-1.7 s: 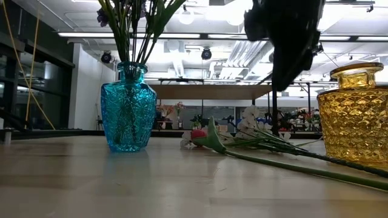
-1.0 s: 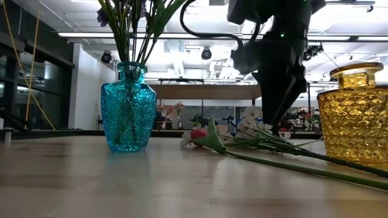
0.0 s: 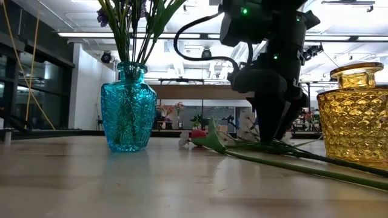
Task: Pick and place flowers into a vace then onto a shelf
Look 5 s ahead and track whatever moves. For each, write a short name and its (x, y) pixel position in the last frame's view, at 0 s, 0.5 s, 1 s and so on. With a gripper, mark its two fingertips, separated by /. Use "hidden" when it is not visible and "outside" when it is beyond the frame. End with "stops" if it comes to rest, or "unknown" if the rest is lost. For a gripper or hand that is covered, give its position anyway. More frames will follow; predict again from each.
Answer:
white blossom bunch: (266, 140) (263, 140) (261, 136) (264, 117) (267, 98) (274, 68) (281, 38) (291, 6) (336, 3) (365, 4) hidden
red tulip with green stem: (258, 157) (258, 157) (258, 157) (262, 154) stops
amber glass vase: (361, 119) (376, 120) (387, 121) hidden hidden hidden hidden hidden hidden hidden hidden
robot's right gripper: (265, 142)/(272, 142) (274, 147)/(278, 146) (274, 146)/(275, 146) (265, 141)/(266, 141) (261, 98)/(262, 98) (272, 55)/(272, 55) (279, 34)/(279, 35) (293, 7)/(293, 7) outside outside outside

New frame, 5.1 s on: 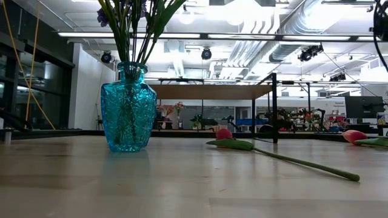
white blossom bunch: hidden hidden hidden hidden hidden hidden (368, 5) (367, 7) (366, 15) (366, 18) (364, 21)

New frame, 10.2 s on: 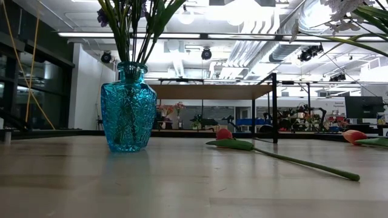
robot's right gripper: outside outside (254, 30)/(254, 36) (243, 57)/(246, 63) (242, 57)/(245, 62) (242, 90)/(246, 95) (244, 119)/(250, 123) (226, 110)/(231, 115) (235, 117)/(240, 121) (233, 115)/(242, 123) (231, 124)/(241, 132)

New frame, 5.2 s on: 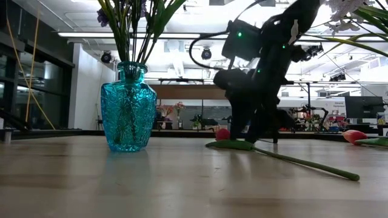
red tulip with green stem: (262, 153) (263, 151) (264, 149) (264, 131) (263, 87) (261, 44) (281, 5) hidden hidden hidden hidden
robot's right gripper: (233, 140)/(245, 147) (236, 147)/(246, 152) (242, 151)/(245, 152) (244, 151)/(244, 151) (233, 124)/(233, 124) (229, 63)/(230, 63) outside/(242, 0) outside outside outside outside

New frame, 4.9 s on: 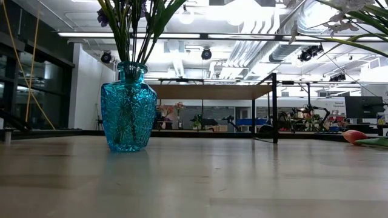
white blossom bunch: (363, 20) (363, 20) (363, 20) (363, 20) (363, 20) (363, 20) (365, 20) (369, 19) (370, 18) stops

